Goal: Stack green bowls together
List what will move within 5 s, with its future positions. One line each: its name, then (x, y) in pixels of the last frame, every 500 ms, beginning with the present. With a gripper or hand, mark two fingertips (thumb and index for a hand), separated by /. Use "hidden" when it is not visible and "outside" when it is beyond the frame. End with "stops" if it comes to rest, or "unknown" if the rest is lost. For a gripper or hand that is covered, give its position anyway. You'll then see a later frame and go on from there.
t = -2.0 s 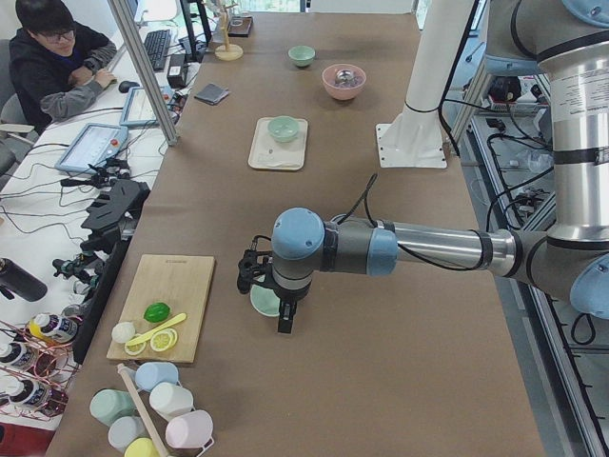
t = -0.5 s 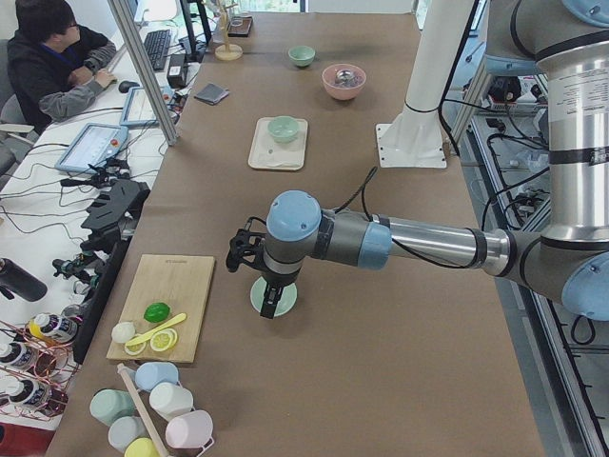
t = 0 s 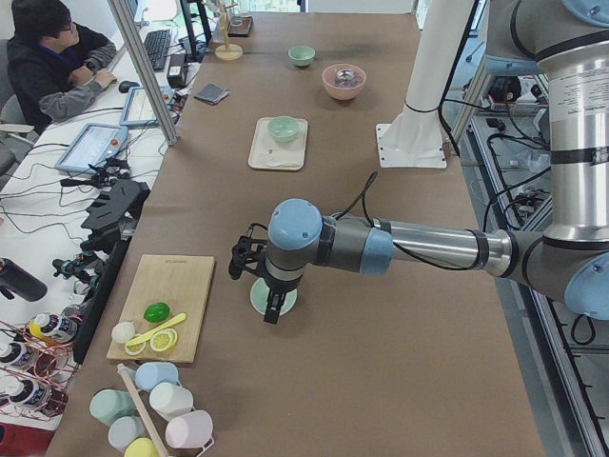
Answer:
robot's left gripper: (271, 315)/(281, 281) (264, 309)/(276, 276) (267, 307)/(276, 275) (262, 320)/(270, 289) (258, 336)/(265, 306) (260, 334)/(268, 305) (263, 330)/(272, 303) (267, 327)/(272, 309) (269, 317)/(270, 316) (269, 301)/(269, 300) (265, 261)/(265, 260)
robot's right gripper: (299, 7)/(298, 1) (299, 11)/(297, 5) (294, 20)/(294, 14) (294, 25)/(294, 19) stops

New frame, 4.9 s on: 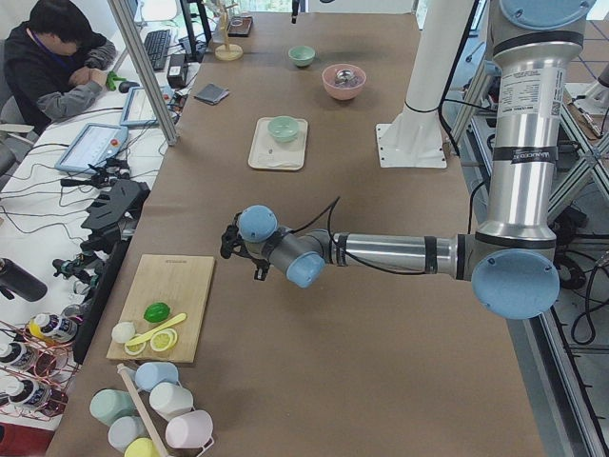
robot's left gripper: (267, 268)/(267, 267) (261, 228)/(261, 227) (266, 189)/(266, 188) (275, 148)/(275, 148) (283, 128)/(283, 127) (288, 127)/(288, 127) (287, 128)/(287, 127) (288, 132)/(288, 131) stops

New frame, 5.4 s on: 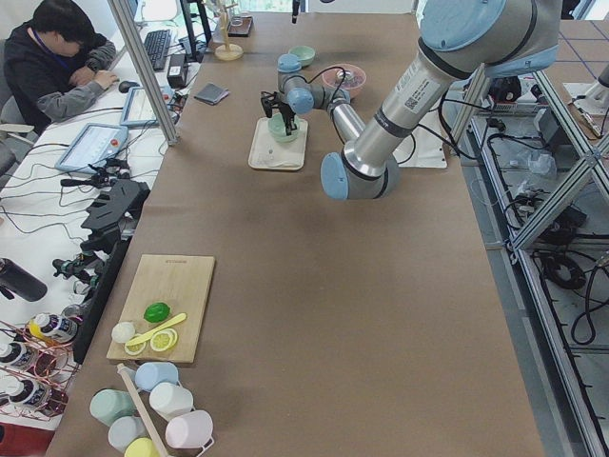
robot's left gripper: (289, 136)/(289, 135) (288, 136)/(288, 135) (288, 136)/(288, 135) (290, 134)/(287, 125) (294, 145)/(291, 128) (281, 176)/(284, 157) (264, 221)/(275, 200) (263, 236)/(274, 214) (255, 252)/(268, 228) stops
robot's right gripper: (294, 25)/(294, 19) (294, 25)/(294, 19) (294, 25)/(294, 19) (294, 25)/(294, 18) (296, 26)/(296, 19) (299, 30)/(299, 22) (299, 36)/(299, 28) (300, 43)/(299, 34) (299, 49)/(299, 40) (300, 53)/(300, 46) (299, 52)/(299, 50)

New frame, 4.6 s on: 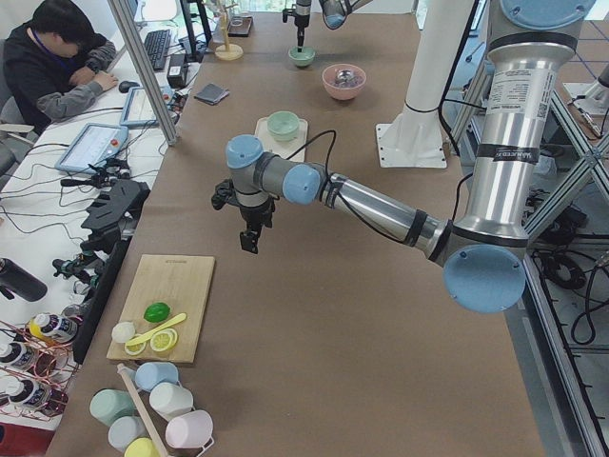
green bowl: (302, 56) (297, 57) (293, 57) (287, 59) (276, 68) (267, 77) (270, 93) (274, 106) (276, 110) (279, 114) (282, 118)
robot's left gripper: (255, 252)/(269, 229) (258, 252)/(271, 228) (258, 253)/(271, 229) (255, 266)/(268, 240) (252, 303)/(269, 274) (254, 309)/(270, 279) (255, 309)/(271, 279) (256, 307)/(272, 277) (259, 310)/(275, 280) stops
robot's right gripper: (300, 53)/(300, 47) (299, 51)/(299, 51) (296, 51)/(296, 50) (287, 51)/(287, 51) (275, 55)/(275, 54) (272, 73)/(272, 72) (274, 87)/(274, 86) (280, 102)/(280, 101) (285, 109)/(285, 108) stops

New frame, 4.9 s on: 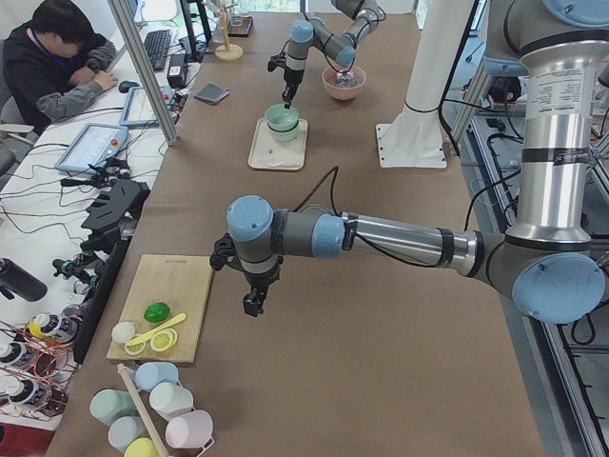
robot's right gripper: (287, 110)/(288, 110) (289, 113)/(289, 112) (289, 113)/(290, 112) (289, 113)/(289, 113) (289, 114)/(290, 113) (290, 115)/(290, 114) (290, 115)/(290, 114) (290, 115)/(290, 114) (286, 116)/(290, 109) (281, 107)/(286, 96) (279, 78)/(280, 67)

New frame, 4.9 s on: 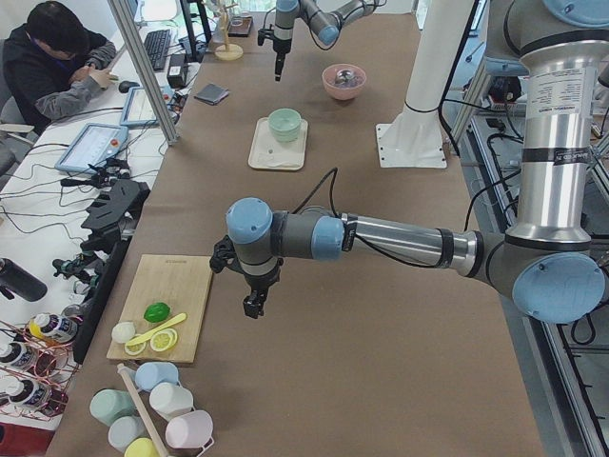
hand on the left: (99, 69)/(110, 71) (102, 74)/(112, 78) (105, 79)/(114, 84) (104, 80)/(113, 85) (100, 77)/(110, 83) (96, 74)/(107, 80) stops
hand on the right: (75, 73)/(70, 83) (76, 74)/(71, 83) (76, 75)/(71, 84) (81, 73)/(79, 81) (90, 69)/(92, 76) (98, 65)/(105, 71) stops
robot's left gripper: (260, 312)/(275, 282) (264, 316)/(278, 285) (269, 322)/(280, 289) (271, 322)/(282, 290) (269, 319)/(281, 287) (268, 320)/(283, 289) (271, 329)/(285, 297) stops
robot's right gripper: (278, 84)/(281, 73) (284, 51)/(283, 40) (298, 26)/(295, 16) (307, 15)/(306, 6) stops

